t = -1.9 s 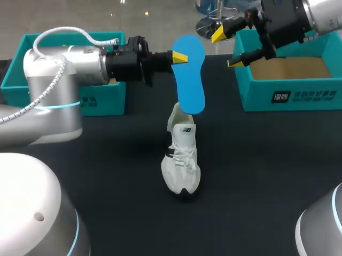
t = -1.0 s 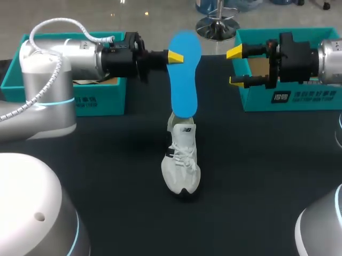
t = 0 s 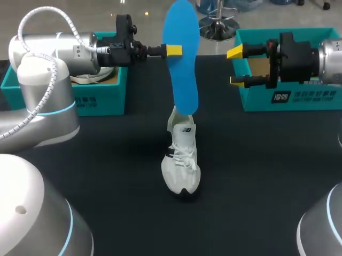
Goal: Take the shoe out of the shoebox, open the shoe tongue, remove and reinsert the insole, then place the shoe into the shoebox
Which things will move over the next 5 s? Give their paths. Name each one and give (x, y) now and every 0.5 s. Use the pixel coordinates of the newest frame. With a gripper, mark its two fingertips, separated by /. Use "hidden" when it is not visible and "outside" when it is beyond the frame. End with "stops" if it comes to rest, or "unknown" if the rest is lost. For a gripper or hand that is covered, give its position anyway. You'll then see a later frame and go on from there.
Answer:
blue and black insole: (182, 54) (183, 53) (184, 50) (184, 52) (183, 58) (184, 60) (186, 61) (193, 60) (201, 58) (203, 58) (205, 59)
robot's left gripper: (181, 51)/(181, 51) (181, 55)/(181, 56) (183, 53)/(183, 55) (183, 54)/(183, 56) (182, 58)/(182, 60) (183, 59)/(183, 61) (183, 61)/(183, 63) (195, 60)/(195, 62) (201, 57)/(201, 59) (202, 58)/(202, 60) (200, 52)/(201, 64)
robot's right gripper: (227, 56)/(230, 79) (227, 56)/(230, 79) (227, 56)/(230, 79) (227, 56)/(230, 79) (227, 56)/(230, 79) (227, 56)/(230, 79) (224, 53)/(227, 75) (210, 48)/(214, 70) (204, 55)/(207, 69) (204, 60)/(205, 66) (205, 63)/(206, 64)

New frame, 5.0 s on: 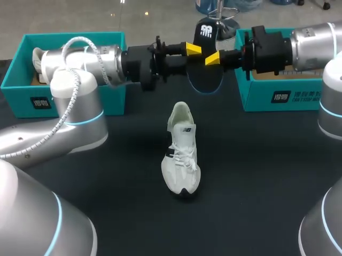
blue and black insole: (205, 59) (213, 55) (216, 53) (217, 50) (216, 45) (214, 41) (213, 38) (212, 35) (204, 32) (197, 33) (192, 39)
robot's left gripper: (200, 52)/(201, 64) (182, 47)/(183, 70) (162, 52)/(159, 70) (150, 60)/(146, 75) (144, 63)/(138, 77) stops
robot's right gripper: (205, 63)/(206, 64) (213, 59)/(213, 60) (216, 57)/(217, 58) (217, 54)/(217, 55) (216, 50)/(216, 51) (215, 46)/(215, 47) (213, 41)/(213, 42) (214, 42)/(214, 43) (202, 35)/(203, 35) (198, 38)/(199, 39) (194, 47)/(194, 48)

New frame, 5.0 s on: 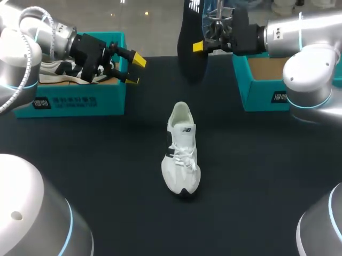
blue and black insole: (192, 39) (186, 54) (184, 58) (181, 66) (178, 74) (171, 84) (171, 86) (173, 83) (175, 88) (177, 91) (177, 91)
robot's right gripper: (194, 47)/(194, 48) (186, 66)/(186, 66) (185, 67)/(186, 67) (183, 77)/(183, 77) (179, 84)/(179, 84) (170, 94)/(170, 95) (171, 99)/(171, 99) (174, 93)/(175, 93) (176, 99)/(176, 99) (178, 101)/(179, 101) (178, 102)/(178, 102)

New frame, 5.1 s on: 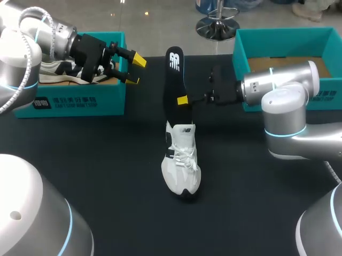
blue and black insole: (177, 91) (180, 93) (180, 101) (180, 106) (181, 109) (181, 111) (181, 113) (182, 115) (182, 117) (181, 116) (181, 120)
robot's right gripper: (177, 102)/(178, 102) (180, 104)/(181, 104) (179, 110)/(179, 110) (180, 120)/(181, 120) (180, 125)/(181, 125) (178, 118)/(183, 116) (178, 115)/(181, 114) (180, 121)/(181, 121) (181, 124)/(182, 124) (179, 117)/(182, 116) (181, 122)/(181, 122)

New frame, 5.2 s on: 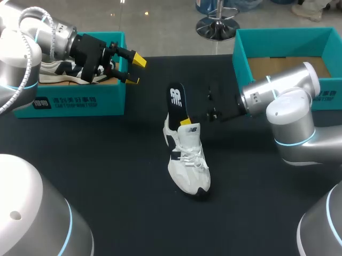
blue and black insole: (181, 123) (182, 124) (180, 126) (182, 132) (183, 133) (182, 137) (182, 141) (183, 142) (182, 143) (184, 146) (185, 149)
robot's right gripper: (181, 126)/(181, 126) (178, 120)/(181, 120) (177, 120)/(177, 120) (178, 128)/(179, 128) (175, 119)/(180, 118) (176, 119)/(177, 119) (177, 129)/(178, 129) (175, 121)/(180, 121) (176, 119)/(177, 119) (175, 124)/(176, 124) (172, 121)/(179, 121)

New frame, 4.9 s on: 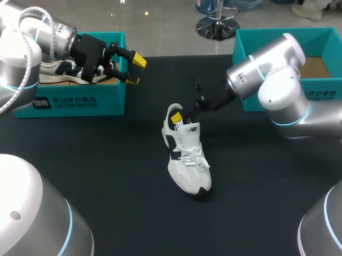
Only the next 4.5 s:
robot's right gripper: (172, 122)/(178, 121) (174, 118)/(182, 117) (178, 110)/(189, 112) (185, 111)/(187, 112) (186, 109)/(186, 109) (186, 109)/(186, 109) (186, 110)/(186, 110) (185, 114)/(185, 114) (183, 113)/(183, 113) (180, 128)/(180, 128)

